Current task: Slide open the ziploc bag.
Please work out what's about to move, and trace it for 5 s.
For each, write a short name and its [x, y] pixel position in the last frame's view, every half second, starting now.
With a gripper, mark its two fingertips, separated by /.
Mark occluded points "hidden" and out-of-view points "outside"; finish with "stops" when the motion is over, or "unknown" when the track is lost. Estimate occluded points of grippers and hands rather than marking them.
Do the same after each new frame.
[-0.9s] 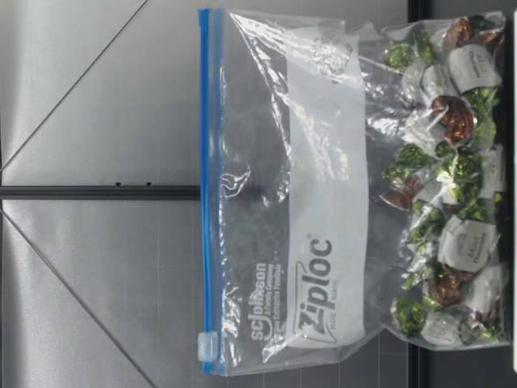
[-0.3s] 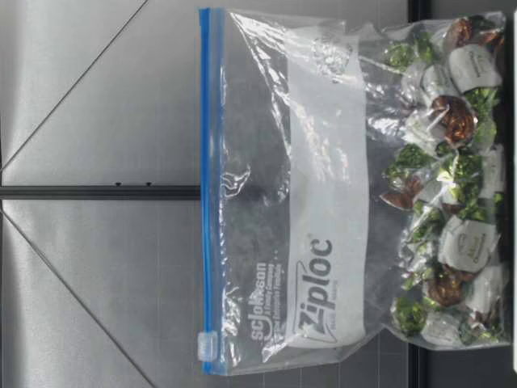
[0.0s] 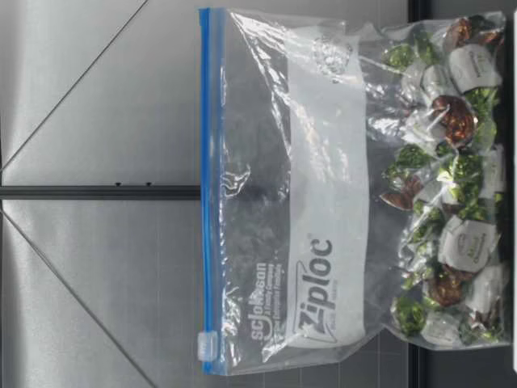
robot's right gripper: outside outside/[28, 235] [85, 336]/[126, 308] [164, 360]/[192, 328] [196, 361]/[218, 329] [207, 352]/[215, 340] [215, 306]/[217, 303] [227, 205]/[229, 206] [222, 76]/[224, 82] [235, 20]/[237, 27] [235, 6]/[237, 13]

